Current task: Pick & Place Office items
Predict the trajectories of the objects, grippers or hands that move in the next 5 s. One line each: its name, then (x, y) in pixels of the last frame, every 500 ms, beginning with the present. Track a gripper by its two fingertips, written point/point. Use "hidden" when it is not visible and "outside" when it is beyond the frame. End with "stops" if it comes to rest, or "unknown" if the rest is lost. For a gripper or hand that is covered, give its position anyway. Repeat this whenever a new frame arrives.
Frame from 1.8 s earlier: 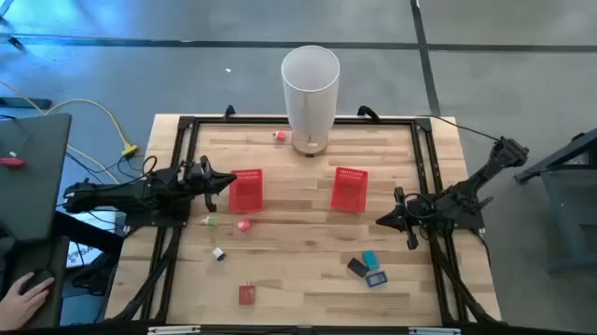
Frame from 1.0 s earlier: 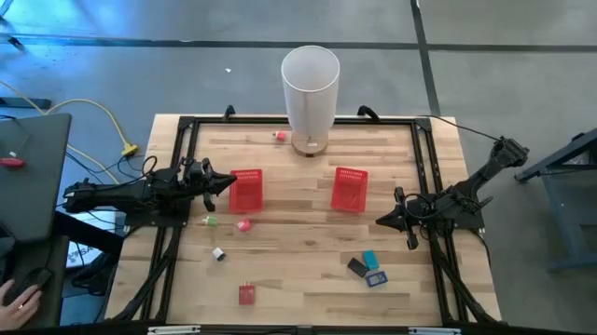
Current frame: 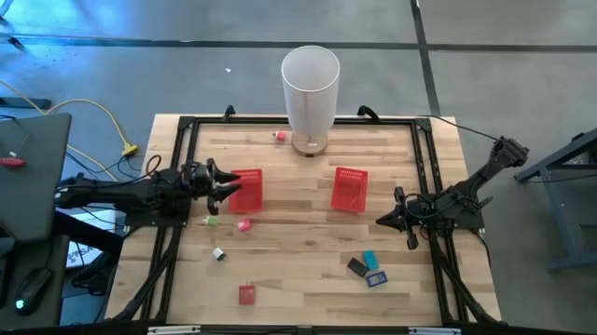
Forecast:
robot's left gripper: (242, 180)/(243, 188) (244, 176)/(245, 183) (247, 176)/(249, 184) (255, 164)/(258, 171) (253, 152)/(260, 166) (251, 136)/(258, 148) (255, 136)/(260, 150) (254, 139)/(257, 154) (252, 133)/(259, 146) (260, 132)/(266, 146) (259, 131)/(268, 142)

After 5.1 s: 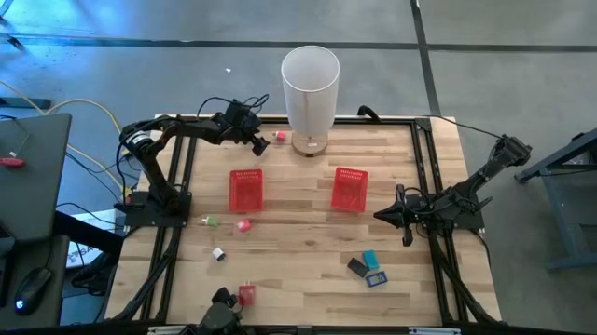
robot's left gripper: (259, 131)/(268, 142) (261, 133)/(271, 146) (269, 126)/(277, 141) (269, 123)/(277, 140) (261, 123)/(273, 134) (265, 129)/(278, 136) (268, 131)/(280, 139) (270, 131)/(283, 141) (272, 132)/(286, 140) (271, 129)/(286, 137) (273, 128)/(288, 135)

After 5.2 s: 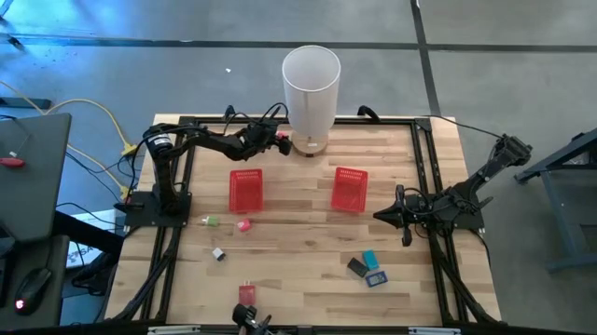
small pink stamp with white end: (280, 137) (280, 137) (280, 137) (280, 137) (280, 137) (280, 137) (280, 137) (280, 137) (281, 138) (282, 142) (287, 154)
robot's left gripper: (273, 128)/(287, 135) (272, 131)/(287, 138) (271, 134)/(286, 141) (272, 131)/(287, 138) (272, 131)/(287, 137) (273, 131)/(286, 137) (274, 132)/(285, 137) (274, 133)/(285, 137) (275, 134)/(286, 139) (275, 138)/(286, 144) (284, 147)/(293, 157)

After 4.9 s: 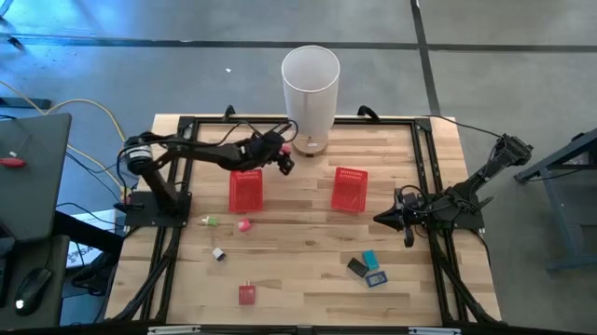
small pink stamp with white end: (285, 149) (295, 174) (298, 195) (302, 207) (304, 207) (306, 207) stops
robot's left gripper: (280, 143)/(290, 152) (294, 165)/(299, 180) (300, 184)/(301, 202) (305, 196)/(305, 214) (306, 192)/(307, 210) (307, 198)/(308, 215) stops
robot's right gripper: (373, 219)/(373, 219) (372, 224)/(372, 223) (372, 224)/(369, 215) (351, 216)/(351, 210) (327, 214)/(329, 204) (316, 214)/(317, 205) (304, 217)/(306, 207) stops

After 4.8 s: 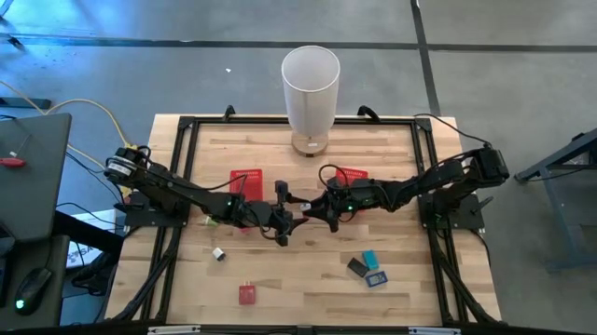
small pink stamp with white end: (307, 209) (308, 212) (310, 213) (334, 194) (348, 188) hidden hidden hidden hidden hidden (342, 182)
robot's left gripper: (309, 199)/(309, 216) (307, 198)/(307, 220) (299, 192)/(304, 216) (298, 204)/(298, 229) (297, 204)/(297, 229) (293, 206)/(293, 230) (293, 203)/(294, 228) (292, 202)/(293, 225) (289, 209)/(288, 232) (284, 213)/(284, 235) (289, 216)/(289, 238)
robot's right gripper: (304, 214)/(305, 209) (304, 216)/(305, 210) (307, 216)/(307, 210) (330, 196)/(334, 190) (346, 188)/(351, 184) (346, 187)/(351, 184) (339, 186)/(347, 181) (334, 183)/(342, 177) (328, 204)/(331, 193) (340, 241)/(340, 232) (363, 250)/(369, 244)

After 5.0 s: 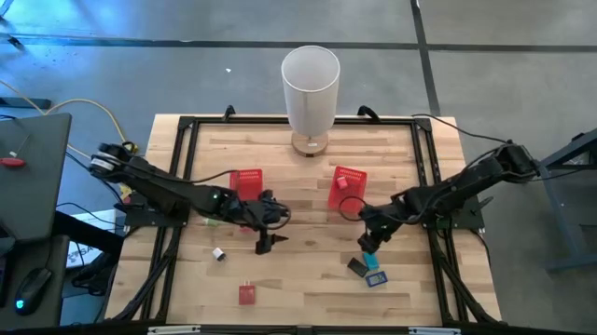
robot's right gripper: (363, 250)/(369, 244) (369, 244)/(375, 238) (380, 234)/(386, 226) (379, 235)/(387, 228) (368, 234)/(377, 226) (372, 254)/(388, 240) (367, 260)/(381, 246) (363, 255)/(377, 242) (363, 257)/(377, 245) stops

